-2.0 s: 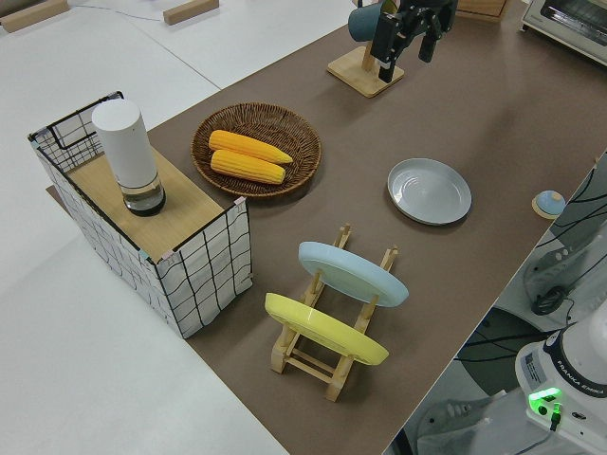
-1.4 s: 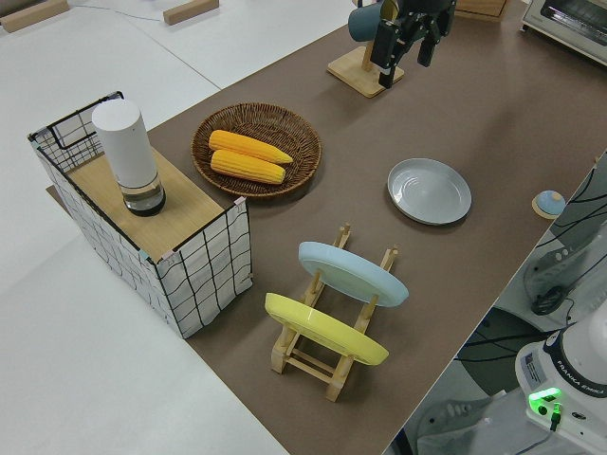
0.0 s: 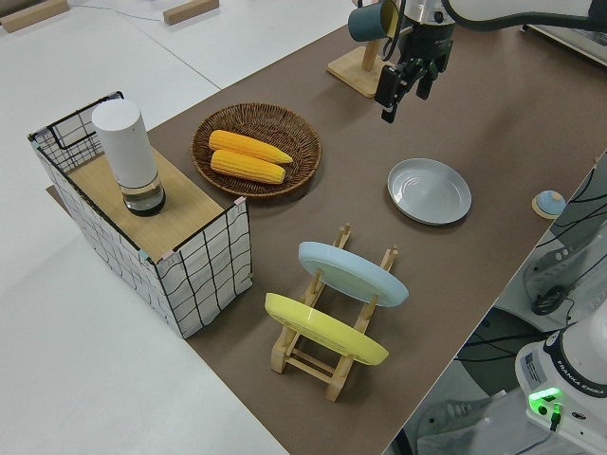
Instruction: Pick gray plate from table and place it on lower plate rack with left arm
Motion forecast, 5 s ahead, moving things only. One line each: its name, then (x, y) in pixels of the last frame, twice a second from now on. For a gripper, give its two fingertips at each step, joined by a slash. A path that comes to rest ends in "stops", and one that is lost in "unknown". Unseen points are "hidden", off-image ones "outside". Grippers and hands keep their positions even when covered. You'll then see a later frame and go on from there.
gray plate: (430, 191) (430, 191) (430, 191) (430, 191) (430, 191) (430, 191) (430, 191) (429, 191) (429, 189) (428, 185) (428, 169)
black robot gripper: (388, 121)/(422, 99) (389, 150)/(421, 127) (390, 178)/(420, 156) (391, 199)/(420, 177) (391, 210)/(419, 189) (390, 213)/(417, 193) (390, 216)/(415, 197) (392, 215)/(410, 200) (396, 210)/(404, 203) (399, 202)/(403, 197) (402, 183)/(407, 178)

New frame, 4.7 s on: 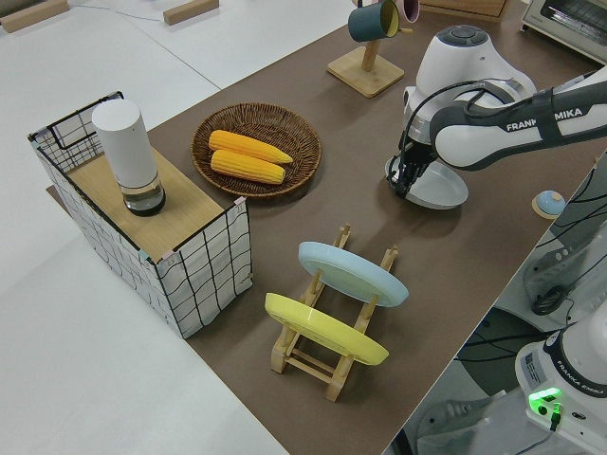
gray plate: (427, 182) (430, 158) (433, 134) (431, 131) (427, 131) (423, 133) (415, 146) (407, 164) (400, 192) (396, 206) (394, 214)
black robot gripper: (400, 197)/(405, 192) (404, 171)/(409, 166) (408, 146)/(413, 140) (407, 137)/(412, 132) (404, 132)/(410, 126) (401, 127)/(407, 122) (397, 128)/(402, 123) (394, 137)/(399, 134) (392, 165)/(396, 163) (390, 179)/(394, 177) (388, 188)/(392, 186)

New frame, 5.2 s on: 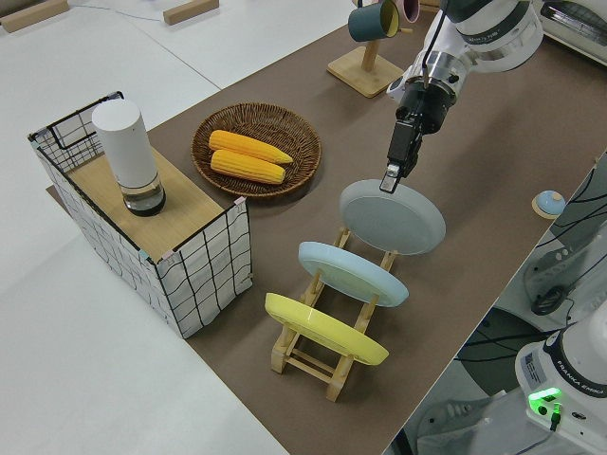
gray plate: (393, 217) (391, 218) (390, 220) (387, 224) (385, 229) (381, 231) (376, 232) stops
black robot gripper: (387, 191)/(391, 190) (385, 193)/(389, 191) (383, 195)/(387, 193) (382, 198)/(386, 197) (380, 201)/(384, 200) (379, 198)/(383, 204) (377, 191)/(383, 208) (378, 167)/(387, 184) (381, 127)/(395, 131) (387, 103)/(408, 99) (393, 79)/(421, 67)

